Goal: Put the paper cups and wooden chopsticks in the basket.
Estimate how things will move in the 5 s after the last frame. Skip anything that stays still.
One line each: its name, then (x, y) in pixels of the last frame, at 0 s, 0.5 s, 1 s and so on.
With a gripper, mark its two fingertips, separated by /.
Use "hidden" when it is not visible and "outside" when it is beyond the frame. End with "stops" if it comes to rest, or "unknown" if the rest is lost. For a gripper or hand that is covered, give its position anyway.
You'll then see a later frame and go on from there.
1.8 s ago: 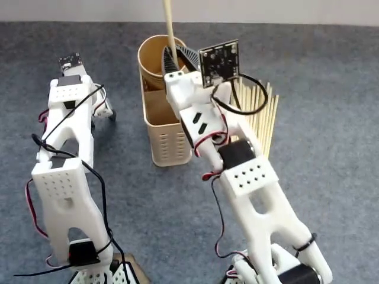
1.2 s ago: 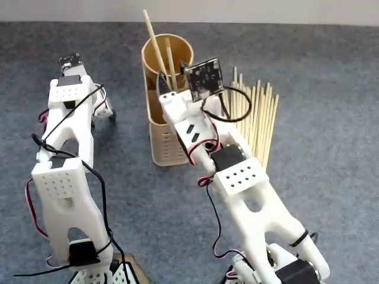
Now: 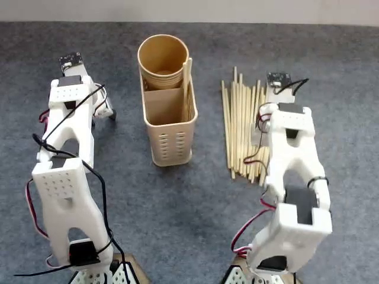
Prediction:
wooden chopstick: (269, 140) (268, 137) (271, 119) (272, 62) (221, 20) (189, 62) (187, 98) (186, 106) stops
right gripper: (262, 131)/(277, 131) (265, 130)/(273, 131) (270, 118)/(276, 119) (268, 72)/(274, 73) (217, 12)/(223, 12) (189, 56)/(200, 55) (212, 50)/(249, 47) (244, 97)/(270, 96) (255, 128)/(271, 128) (255, 131)/(270, 130) (258, 127)/(273, 127)

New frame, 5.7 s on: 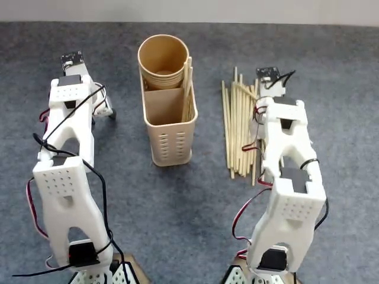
wooden chopstick: (269, 121) (277, 117) (280, 116) (282, 116) (283, 116) (258, 50) (210, 33) (191, 45) (207, 73) (195, 79) (174, 77)
wooden chopstick: (271, 123) (278, 121) (282, 120) (283, 120) (284, 120) (259, 54) (211, 37) (193, 52) (209, 80) (197, 85) (175, 83)
wooden chopstick: (268, 124) (278, 125) (283, 124) (281, 127) (277, 131) (234, 77) (202, 182) stops
wooden chopstick: (265, 122) (272, 120) (272, 120) (272, 120) (272, 120) (272, 120) hidden hidden hidden hidden (272, 120)
right gripper: (262, 122)/(277, 121) (269, 114)/(280, 114) (272, 112)/(282, 112) (275, 113)/(285, 113) (278, 114)/(287, 115) (255, 44)/(261, 45) (207, 24)/(214, 23) (181, 34)/(192, 32) (203, 79)/(215, 76) (192, 87)/(203, 84) (169, 83)/(180, 80)

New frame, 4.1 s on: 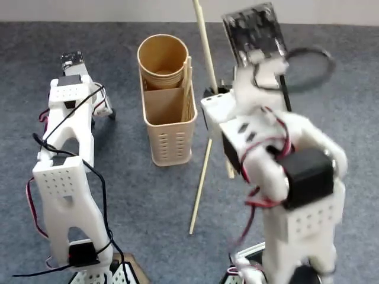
wooden chopstick: (212, 80) (191, 79) (169, 77) (174, 88) (177, 99) (179, 109) stops
wooden chopstick: (214, 86) (193, 85) (171, 83) (170, 97) (163, 108) (155, 118) stops
right gripper: (210, 90)/(221, 86) (187, 86)/(199, 83) (165, 82)/(176, 79) (175, 105)/(187, 101) (189, 132)/(205, 127) (202, 160)/(222, 153) (196, 163)/(216, 156) (196, 161)/(216, 154) (219, 145)/(240, 141) (258, 134)/(276, 134) (266, 127)/(280, 128)

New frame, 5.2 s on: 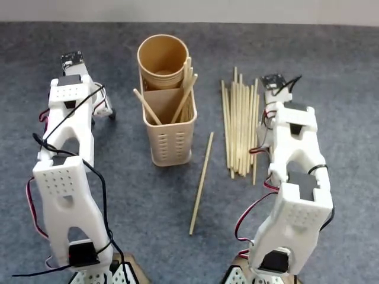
wooden chopstick: (272, 120) (287, 106) (219, 27) (172, 68) (176, 87) (157, 116) stops
wooden chopstick: (270, 137) (285, 121) (220, 44) (174, 84) (185, 106) stops
wooden chopstick: (254, 121) (254, 121) (254, 121) (254, 121) (254, 121) (254, 121) (254, 121) (254, 121) (254, 121) (258, 121) (251, 80)
wooden chopstick: (250, 130) (250, 130) (250, 130) (250, 130) (250, 130) (250, 130) (250, 130) (250, 130) (250, 130) (259, 133) (251, 99)
wooden chopstick: (256, 139) (258, 139) (258, 139) (257, 139) (257, 139) (257, 139) (257, 139) (257, 139) (256, 139) (262, 139) (253, 105)
right gripper: (266, 130)/(277, 131) (282, 116)/(289, 117) (213, 34)/(223, 32) (167, 80)/(179, 78) (178, 99)/(201, 92) (253, 88)/(261, 85) (260, 127)/(269, 127) (255, 135)/(268, 135) (250, 134)/(264, 133) (256, 133)/(265, 132) (246, 91)/(257, 89)

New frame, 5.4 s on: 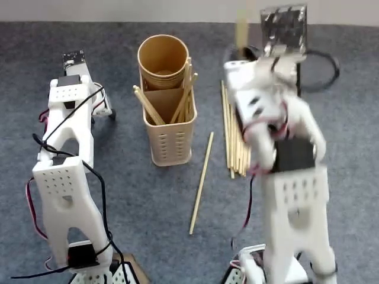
wooden chopstick: (242, 38) (194, 58) (166, 70) (173, 95) (176, 107) stops
wooden chopstick: (242, 65) (196, 76) (174, 85) (167, 104) (158, 113) stops
wooden chopstick: (244, 71) (199, 81) (175, 95) (168, 114) (157, 125) stops
wooden chopstick: (250, 128) (250, 128) (250, 128) (250, 128) (250, 128) (250, 128) (257, 128) (256, 128) (253, 128) (255, 113) (257, 98)
right gripper: (235, 49)/(248, 47) (193, 80)/(205, 77) (172, 96)/(188, 92) (190, 76)/(219, 69) (241, 116)/(262, 114) (249, 143)/(263, 142) (255, 143)/(267, 143) (253, 139)/(266, 139) (245, 142)/(258, 141) (249, 127)/(259, 127) (252, 113)/(261, 112)

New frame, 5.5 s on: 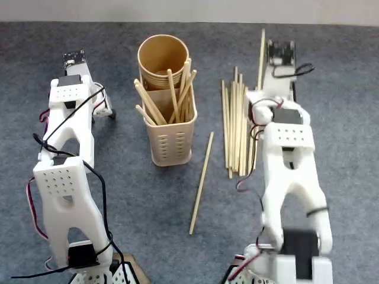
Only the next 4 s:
wooden chopstick: (176, 107) (176, 107) (176, 107) (174, 107) (166, 109) stops
wooden chopstick: (259, 83) (225, 47) (173, 53) (164, 75) (159, 111) stops
wooden chopstick: (252, 130) (252, 130) (252, 130) (252, 130) (252, 130) (252, 130) (252, 130) (257, 129) (267, 80)
wooden chopstick: (256, 127) (256, 127) (256, 127) (256, 127) (256, 127) (256, 127) (256, 127) (260, 126) (270, 77)
right gripper: (255, 98)/(262, 98) (221, 50)/(229, 49) (171, 61)/(181, 60) (180, 87)/(198, 84) (230, 103)/(252, 98) (251, 135)/(265, 135) (250, 133)/(262, 133) (255, 133)/(263, 133) (264, 91)/(272, 91)

